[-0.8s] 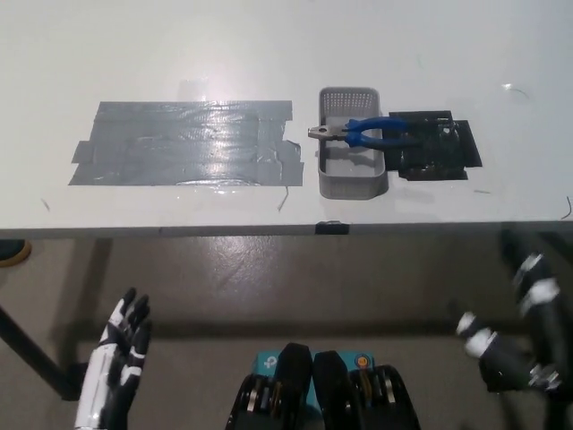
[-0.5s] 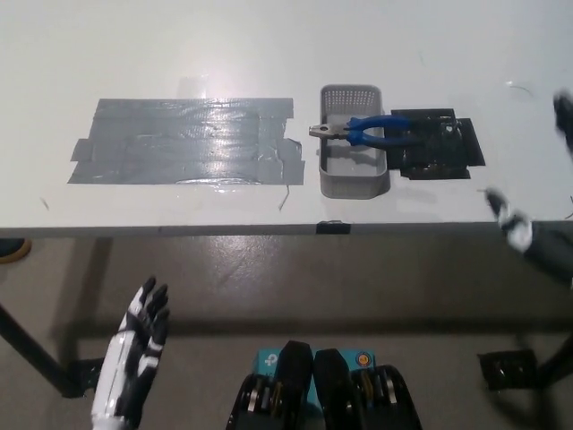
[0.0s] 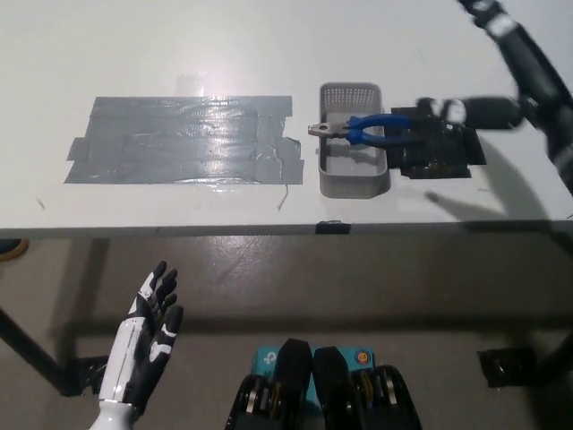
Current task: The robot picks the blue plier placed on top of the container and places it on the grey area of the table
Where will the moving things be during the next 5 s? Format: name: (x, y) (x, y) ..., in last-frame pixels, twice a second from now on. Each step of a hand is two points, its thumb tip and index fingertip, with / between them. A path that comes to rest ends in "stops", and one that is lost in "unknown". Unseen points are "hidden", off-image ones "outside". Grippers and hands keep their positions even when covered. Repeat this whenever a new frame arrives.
blue-handled pliers: (367, 132) (367, 132) (367, 132) (367, 132) (367, 132) (367, 132) (367, 132) (368, 134) (367, 134) (357, 120) (334, 89)
left robot hand: (178, 307)/(164, 262) (178, 304)/(164, 261) (182, 301)/(168, 259) (191, 298)/(177, 255) (197, 298)/(181, 254) (198, 297)/(182, 253) (198, 295)/(184, 251) (201, 296)/(187, 251) (193, 298)/(182, 254) (186, 301)/(177, 256) (190, 307)/(178, 260)
right robot hand: (420, 104)/(448, 0) (390, 96)/(391, 6) (375, 102)/(357, 23) (368, 126)/(347, 51) (351, 145)/(331, 71) (354, 156)/(337, 87) (362, 162)/(344, 96) (359, 164)/(346, 111) (353, 160)/(350, 120) (345, 144)/(338, 105) (327, 110)/(315, 70)

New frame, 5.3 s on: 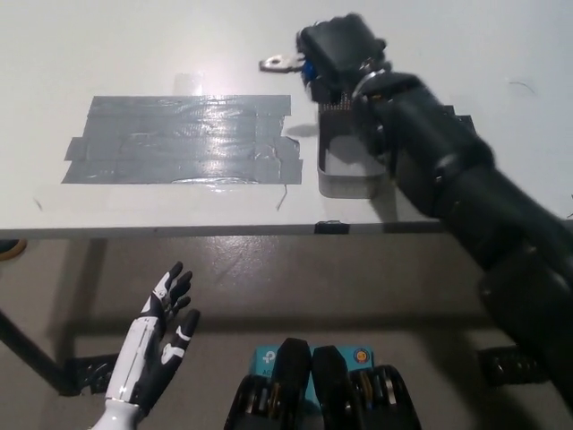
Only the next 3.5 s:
blue-handled pliers: (320, 71) (256, 128) (229, 167) (244, 173) stops
left robot hand: (195, 311)/(180, 263) (224, 321)/(205, 271) (246, 332)/(225, 279) (244, 333)/(225, 279) (225, 310)/(216, 260) (198, 266)/(202, 223) (175, 269)/(181, 229) (156, 301)/(165, 262)
right robot hand: (315, 92)/(301, 49) (254, 148)/(233, 109) (220, 167)/(194, 123) (242, 84)/(223, 53) (274, 0)/(284, 0) (341, 62)/(381, 8) (402, 230)/(454, 111) (376, 343)/(441, 249)

